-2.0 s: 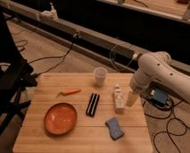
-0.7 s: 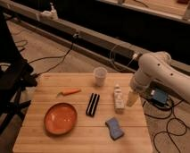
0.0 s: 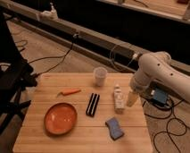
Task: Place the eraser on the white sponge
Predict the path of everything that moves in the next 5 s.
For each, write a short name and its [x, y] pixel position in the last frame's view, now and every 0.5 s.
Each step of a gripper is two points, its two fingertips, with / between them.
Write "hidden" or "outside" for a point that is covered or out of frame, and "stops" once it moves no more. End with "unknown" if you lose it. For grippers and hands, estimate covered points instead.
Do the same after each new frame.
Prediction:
robot's right gripper: [129, 105]/[131, 87] [129, 105]/[131, 87] [122, 100]/[118, 81] [109, 98]/[101, 80] [110, 99]/[102, 80] [102, 104]/[96, 86] [93, 109]/[88, 92] [91, 116]/[86, 99] [92, 116]/[87, 99] [95, 116]/[88, 100] [93, 114]/[87, 102]

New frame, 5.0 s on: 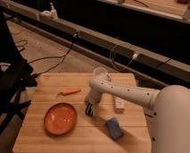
black eraser with white stripes: [92, 105] [96, 104] [99, 103] [103, 102] [105, 107] [107, 119] [112, 128] [116, 128] [115, 123] [110, 121] [106, 121]
robot's right gripper: [93, 114]/[87, 102] [88, 105]/[87, 102] [91, 102]/[91, 101] [96, 102]/[97, 101] [99, 107]/[99, 106] [97, 116]/[98, 115] [105, 128]/[105, 127] [107, 127]/[108, 123] [104, 127]/[109, 114] [102, 126]/[107, 112] [107, 126]/[113, 111]

